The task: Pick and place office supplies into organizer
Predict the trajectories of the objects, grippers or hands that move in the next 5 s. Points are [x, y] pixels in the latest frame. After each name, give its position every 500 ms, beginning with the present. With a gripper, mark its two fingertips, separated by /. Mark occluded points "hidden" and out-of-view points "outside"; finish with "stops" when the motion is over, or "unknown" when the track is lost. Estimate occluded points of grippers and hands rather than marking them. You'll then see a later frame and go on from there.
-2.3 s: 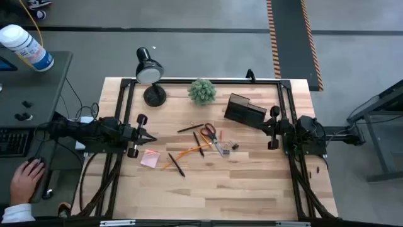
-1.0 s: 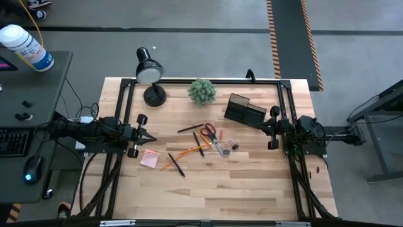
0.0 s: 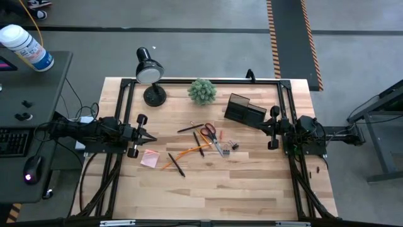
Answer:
robot's left gripper: [157, 140]/[157, 141] [157, 140]/[157, 141] [157, 141]/[157, 141] [157, 139]/[157, 139] [150, 122]/[150, 123] [151, 117]/[151, 118] [157, 116]/[157, 117] [167, 120]/[167, 122] [168, 125]/[168, 126] stops
robot's right gripper: [254, 125]/[254, 125] [254, 125]/[254, 125] [254, 125]/[254, 125] [256, 123]/[256, 123] [257, 117]/[257, 117] [242, 108]/[242, 108] [233, 118]/[233, 118] [223, 126]/[226, 123] [221, 125]/[225, 122] [216, 125]/[220, 121] [221, 127]/[226, 125]

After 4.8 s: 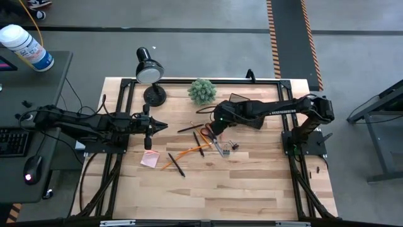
robot's right gripper: [219, 123]/[224, 120] [222, 131]/[226, 129] [219, 133]/[223, 130] [219, 134]/[223, 131] [220, 132]/[220, 132] [226, 117]/[226, 117] [234, 110]/[235, 109] [233, 111]/[235, 107] [232, 113]/[236, 106] [231, 116]/[235, 107] [231, 117]/[235, 109]

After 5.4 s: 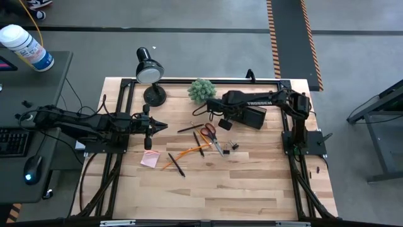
robot's right gripper: [233, 112]/[233, 112] [230, 114]/[233, 110] [229, 114]/[232, 108] [230, 115]/[233, 111] [230, 111]/[231, 110] [229, 112]/[230, 111] [229, 114]/[230, 111] [223, 113]/[225, 109] [228, 112]/[230, 108] [233, 129]/[236, 126] [236, 142]/[239, 138]

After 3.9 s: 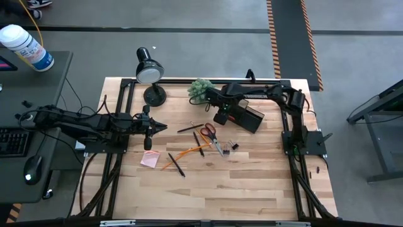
robot's right gripper: [225, 113]/[227, 109] [232, 124]/[235, 120] [233, 141]/[236, 137] [237, 143]/[240, 140] [233, 142]/[236, 139] [234, 143]/[237, 140] [233, 143]/[233, 143] [231, 130]/[231, 130] [235, 111]/[235, 111] [235, 111]/[235, 110] [232, 123]/[235, 120]

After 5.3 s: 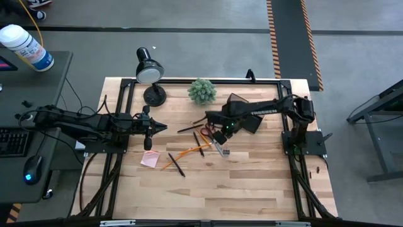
robot's right gripper: [230, 134]/[233, 132] [221, 139]/[223, 136] [232, 141]/[235, 140] [226, 146]/[229, 145] [226, 146]/[229, 145] [226, 145]/[229, 144] [224, 144]/[227, 142] [224, 146]/[228, 144] stops

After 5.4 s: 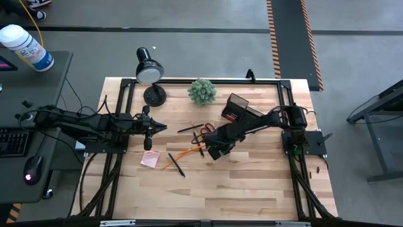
robot's right gripper: [227, 148]/[227, 148] [231, 139]/[231, 139] [235, 116]/[235, 116] [233, 111]/[233, 111] [232, 113]/[234, 110] [215, 125]/[217, 123] [208, 129]/[211, 126] [205, 130]/[209, 125] [206, 133]/[210, 128] [209, 133]/[210, 131] [213, 125]/[215, 123]

